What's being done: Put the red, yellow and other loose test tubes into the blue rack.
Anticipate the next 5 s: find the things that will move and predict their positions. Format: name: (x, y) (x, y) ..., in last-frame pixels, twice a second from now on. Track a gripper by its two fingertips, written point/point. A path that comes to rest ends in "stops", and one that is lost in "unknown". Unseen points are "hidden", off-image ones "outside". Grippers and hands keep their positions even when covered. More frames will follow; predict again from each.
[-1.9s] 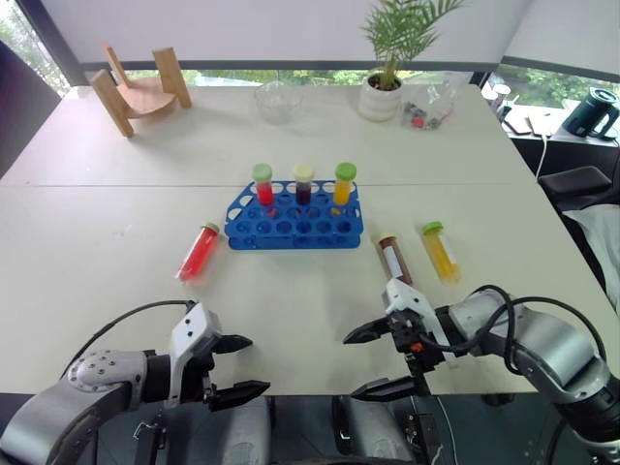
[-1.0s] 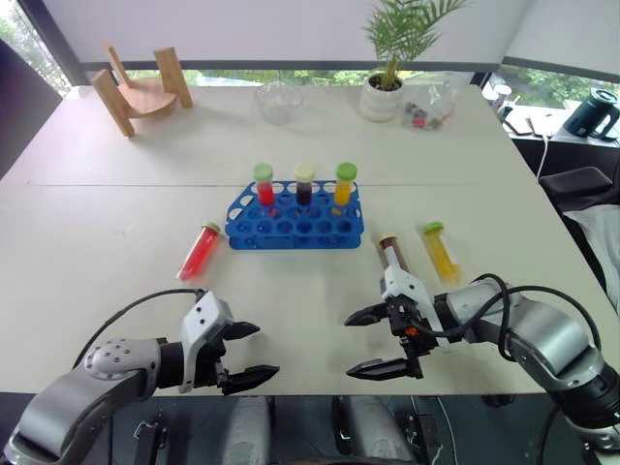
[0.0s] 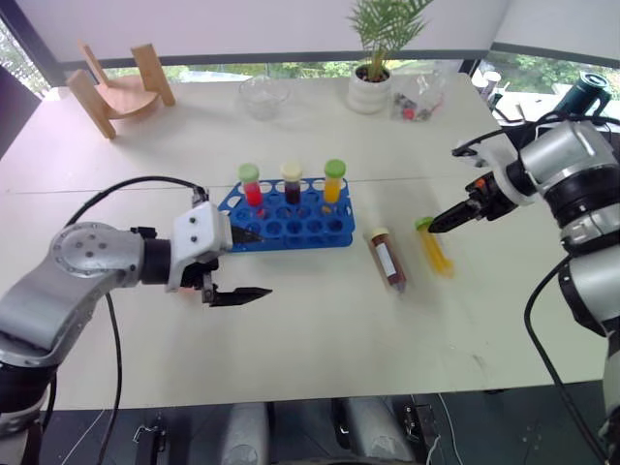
yellow test tube with green cap: (434, 247) (438, 245) (364, 170) (338, 180) (339, 195) (339, 206) (339, 210) (338, 213) (342, 214) (339, 214) hidden
brown test tube with cream cap: (388, 260) (388, 260) (385, 260) (389, 261) (389, 261) (389, 260) (387, 260) (386, 259) (391, 259) (378, 243) (282, 193)
left gripper: (264, 238)/(272, 291) (263, 246)/(273, 295) (229, 239)/(239, 284) (218, 234)/(230, 278) (218, 230)/(230, 274) (223, 231)/(235, 275) (231, 236)/(240, 282) (238, 240)/(246, 290) (249, 251)/(263, 299) (220, 247)/(236, 291) (205, 223)/(219, 263)
right gripper: (428, 230)/(433, 225) (421, 246)/(433, 234) (350, 168)/(364, 155) (326, 173)/(345, 163) (326, 190)/(346, 180) (332, 205)/(351, 196) (355, 226)/(368, 217) (378, 247)/(385, 239) (375, 255)/(386, 245) (366, 245)/(374, 229) (265, 183)/(288, 171)

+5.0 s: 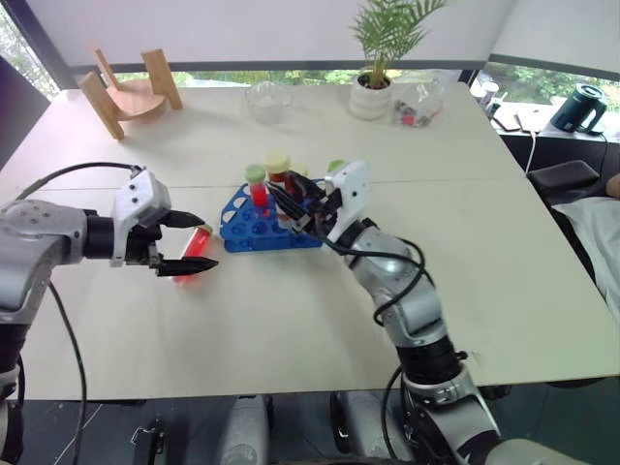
yellow test tube with green cap: hidden hidden hidden (338, 214) hidden hidden hidden (333, 214) (342, 213) (346, 213) (351, 214)
brown test tube with cream cap: (282, 193) (290, 195) (283, 193) (287, 202) (291, 205) (293, 207) (297, 216) (291, 217) (298, 215) (303, 215) (308, 215)
red test tube with green cap: (193, 254) (191, 255) (191, 255) (190, 255) (190, 255) (190, 255) (190, 254) (183, 258) (189, 254) (186, 244) (204, 175)
left gripper: (205, 223)/(219, 263) (205, 225)/(219, 264) (208, 228)/(222, 267) (213, 238)/(227, 277) (216, 235)/(230, 273) (211, 225)/(227, 262) (193, 200)/(212, 229) (199, 225)/(199, 228) (204, 248)/(195, 239) (202, 240)/(193, 230) (219, 169)/(204, 160)
right gripper: (265, 183)/(288, 171) (272, 184)/(293, 174) (266, 182)/(288, 172) (271, 196)/(294, 186) (277, 197)/(299, 189) (273, 195)/(299, 182) (261, 203)/(299, 182) (290, 252)/(292, 298) (293, 246)/(282, 300) (300, 239)/(288, 290) (311, 226)/(304, 279)

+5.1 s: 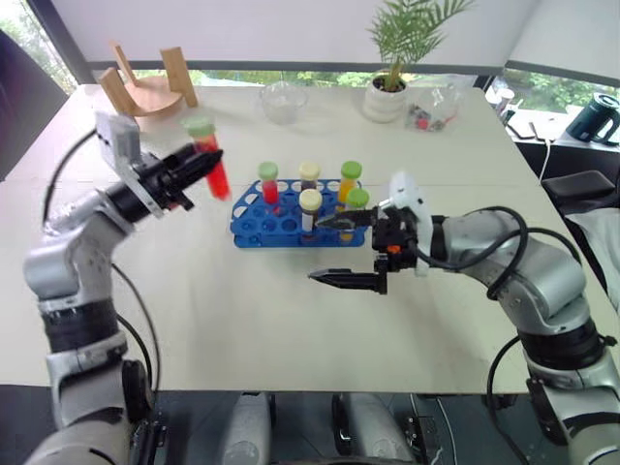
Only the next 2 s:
red test tube with green cap: (209, 158) (257, 192) (258, 195) (263, 205) (261, 214)
left gripper: (223, 152)/(206, 143) (268, 182)/(250, 174) (268, 187)/(251, 179) (275, 201)/(257, 190) (263, 211)/(235, 185)
right gripper: (314, 223)/(307, 276) (316, 229)/(312, 278) (317, 226)/(310, 272) (316, 225)/(308, 271) (321, 237)/(313, 283)

